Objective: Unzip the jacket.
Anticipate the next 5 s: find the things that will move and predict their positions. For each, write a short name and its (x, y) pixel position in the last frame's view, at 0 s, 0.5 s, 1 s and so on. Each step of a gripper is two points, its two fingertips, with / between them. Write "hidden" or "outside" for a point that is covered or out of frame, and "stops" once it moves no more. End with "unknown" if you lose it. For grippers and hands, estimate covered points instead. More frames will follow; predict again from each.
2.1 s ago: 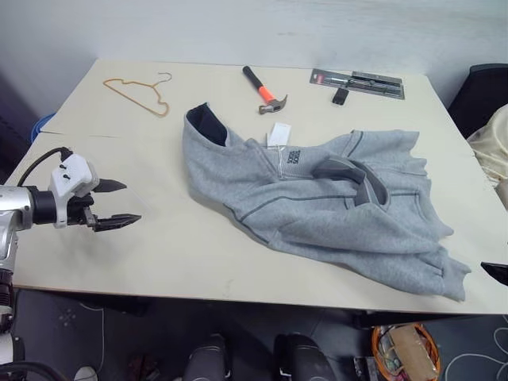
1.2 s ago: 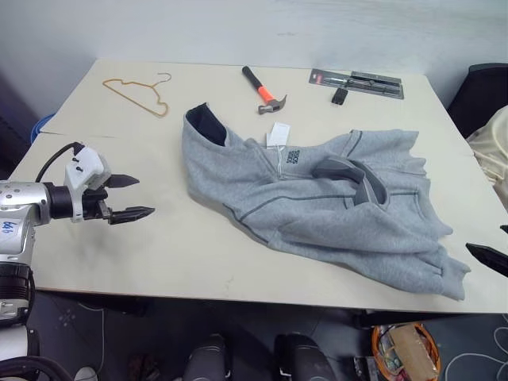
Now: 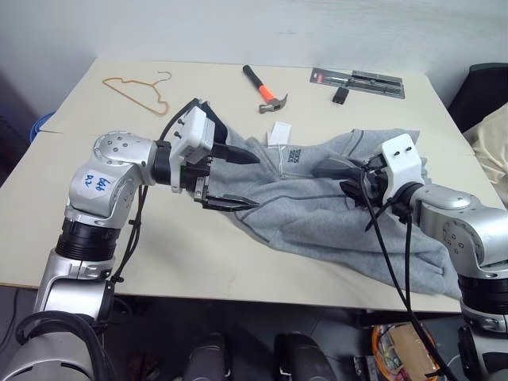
grey sun visor: (354, 180) (356, 177) (489, 174) (500, 208) (500, 205) (501, 203) (499, 203) stops
left gripper: (260, 161)/(260, 205) (264, 161)/(263, 206) (314, 160)/(311, 210) (322, 172)/(315, 221) (269, 192)/(259, 235) (251, 206)/(237, 240) (251, 214)/(242, 231) (247, 220)/(243, 224) (245, 216)/(239, 227) (239, 201)/(230, 222) (241, 189)/(233, 212)
right gripper: (355, 165)/(340, 183) (349, 168)/(346, 172) outside (495, 219)/(481, 256) (484, 203)/(477, 222) (465, 201)/(455, 240) (430, 204)/(432, 243) (413, 204)/(415, 242) (410, 204)/(410, 240) stops

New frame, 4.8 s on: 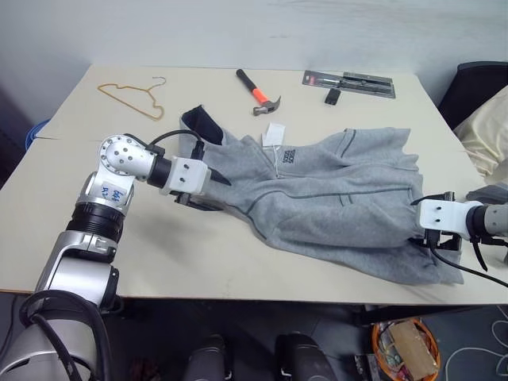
grey hooded zip jacket: (321, 202) (319, 202) (307, 216) (294, 229) (283, 243) (280, 247) (284, 248) (283, 247) (279, 245) (273, 244) (272, 244)
white paper tag on zipper pull: (274, 135) (271, 135) (264, 147) (256, 159) (248, 171) (244, 172) (248, 172) (248, 169) (244, 166) (241, 165) (240, 164)
left gripper: (232, 185)/(224, 210) (256, 194)/(247, 215) (231, 225)/(225, 240) (207, 255)/(203, 266) (188, 284)/(186, 289) (184, 284)/(177, 300) (190, 229)/(182, 264) (212, 188)/(202, 227) (209, 203)/(196, 234) (224, 189)/(214, 226) (216, 204)/(210, 238)
right gripper: (410, 204)/(408, 240) (409, 202)/(407, 238) (404, 244)/(402, 271) (399, 286)/(398, 303) (395, 321)/(395, 331) (392, 304)/(393, 324) (378, 247)/(378, 288) (326, 187)/(324, 233) (267, 178)/(271, 216) (240, 178)/(245, 213) (219, 182)/(225, 211)

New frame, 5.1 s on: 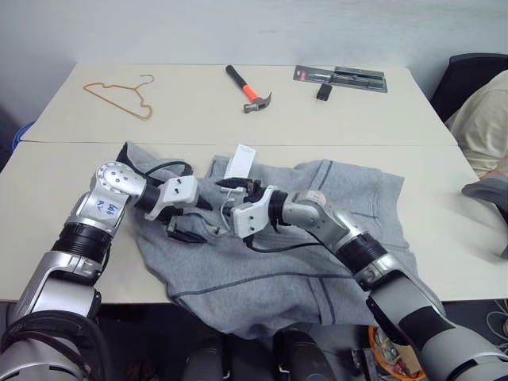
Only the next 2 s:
grey hooded zip jacket: (272, 244) (276, 244) (281, 244) (291, 243) (292, 241)
white paper tag on zipper pull: (240, 164) (248, 172) (297, 180) (417, 201) (460, 225)
left gripper: (213, 209)/(207, 241) (217, 210)/(213, 243) (223, 211)/(219, 243) (229, 210)/(224, 242) (230, 207)/(226, 241)
right gripper: (215, 183)/(221, 210) (258, 176)/(261, 190) (338, 169)/(338, 174) (469, 190)/(469, 194) outside

